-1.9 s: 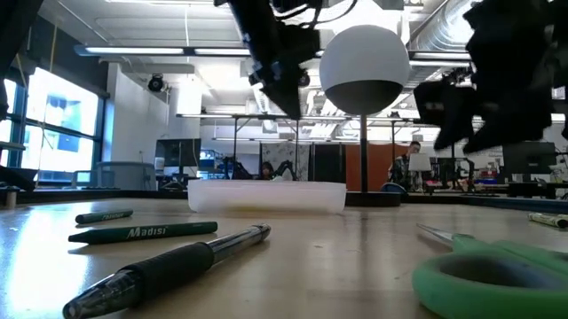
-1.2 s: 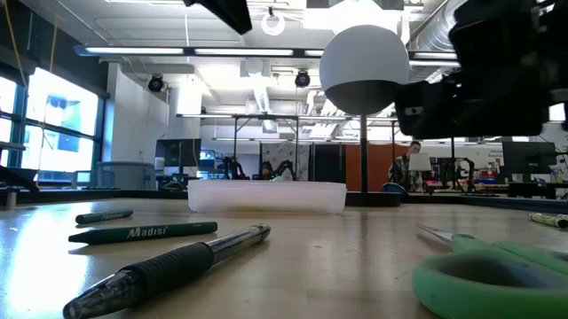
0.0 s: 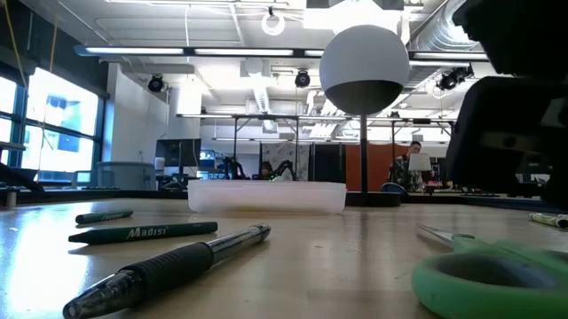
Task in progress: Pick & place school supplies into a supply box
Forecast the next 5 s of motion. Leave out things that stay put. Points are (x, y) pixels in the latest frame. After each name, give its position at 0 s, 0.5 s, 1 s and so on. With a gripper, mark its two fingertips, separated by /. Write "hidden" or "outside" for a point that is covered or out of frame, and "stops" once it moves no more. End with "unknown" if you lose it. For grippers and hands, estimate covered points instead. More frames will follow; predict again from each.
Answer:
robot's right gripper: outside outside (352, 89)/(351, 88) (235, 147)/(235, 147) (239, 175)/(239, 174) (242, 167)/(242, 165) (401, 64)/(392, 66) (520, 145)/(497, 147) outside/(550, 168) outside/(551, 126) outside

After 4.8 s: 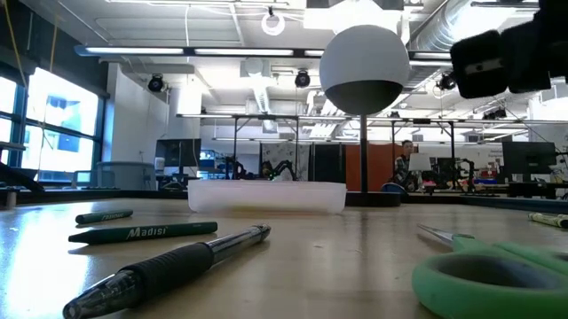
yellow crayon: (548, 220) (548, 220) (548, 220) (530, 219) (511, 218) (488, 217) (469, 215) (454, 214) (443, 213) (437, 213) (436, 213)
grey pen: hidden hidden hidden hidden (548, 239) (468, 192) (365, 166) (293, 172) hidden hidden hidden
robot's right gripper: outside/(531, 74) outside outside outside (531, 254)/(529, 254) (483, 225)/(482, 224) (272, 109)/(272, 109) (237, 164)/(237, 164) (209, 193)/(209, 193) (206, 189)/(207, 185) (283, 121)/(280, 119)

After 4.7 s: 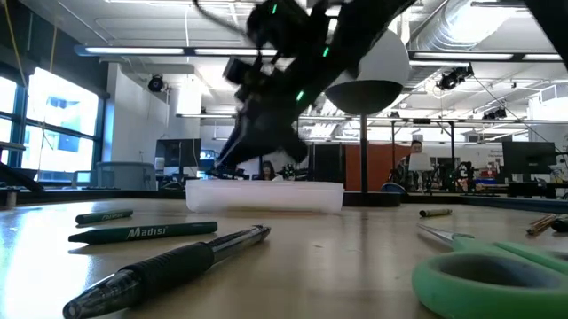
yellow crayon: (436, 213) (436, 213) (436, 213) (436, 213) (436, 213) (427, 204) (387, 202) (334, 212) stops
robot's right gripper: (222, 164)/(220, 160) (335, 108)/(334, 107) (414, 131)/(406, 130) (424, 189)/(417, 186) (423, 219)/(414, 215) (418, 244)/(417, 244) (344, 141)/(344, 141) (281, 126)/(281, 126) (357, 164)/(345, 165) (350, 199)/(339, 194) (351, 187)/(338, 182)

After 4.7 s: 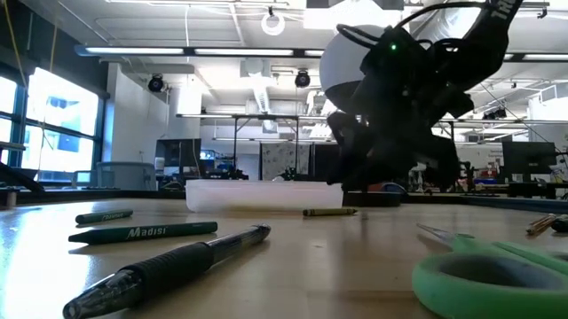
yellow crayon: (330, 212) (329, 212) (328, 212) (329, 212) (331, 209) (315, 184) (276, 153) (282, 202) (288, 206) stops
robot's right gripper: (342, 189)/(330, 183) (346, 196)/(336, 191) (344, 195)/(336, 191) (335, 218)/(327, 213) (338, 234)/(335, 233) (307, 169)/(307, 168) (257, 156)/(257, 156) (240, 194)/(240, 192) (285, 154)/(281, 149) (468, 79)/(448, 84) (552, 152)/(518, 155)

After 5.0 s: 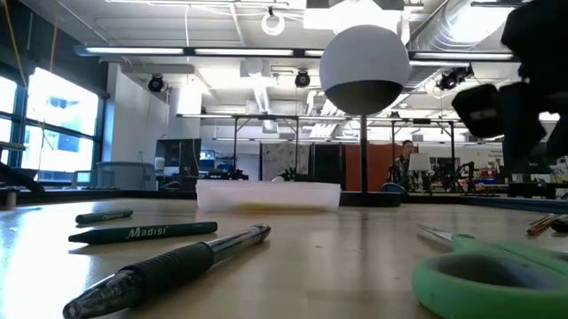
orange pencil: (541, 224) (541, 224) (535, 224) (495, 219) (435, 212) (421, 215) (421, 215) (421, 211) (405, 193) (325, 184) (261, 181)
robot's right gripper: (552, 152)/(518, 155) (545, 194)/(516, 192) (554, 247)/(522, 241) (454, 219)/(451, 218) (399, 211)/(399, 211) (389, 226)/(384, 223) (387, 250)/(378, 247) (369, 257)/(367, 256) (334, 174)/(333, 174) (229, 127)/(229, 127) (197, 182)/(197, 181)

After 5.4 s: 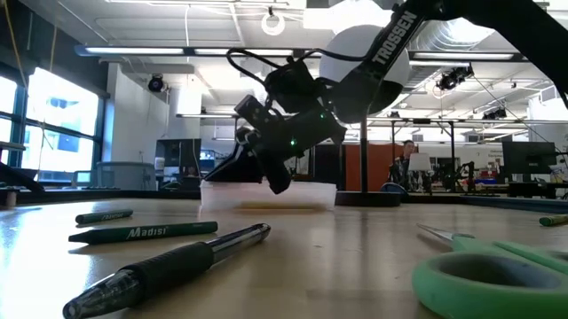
robot's right gripper: (206, 182)/(206, 181) (214, 146)/(213, 144) (387, 115)/(382, 117) (480, 124)/(472, 125) (506, 172)/(498, 172) (483, 167)/(477, 167) (566, 173)/(561, 174) outside outside/(551, 201) (553, 207)/(532, 203) outside/(550, 233)

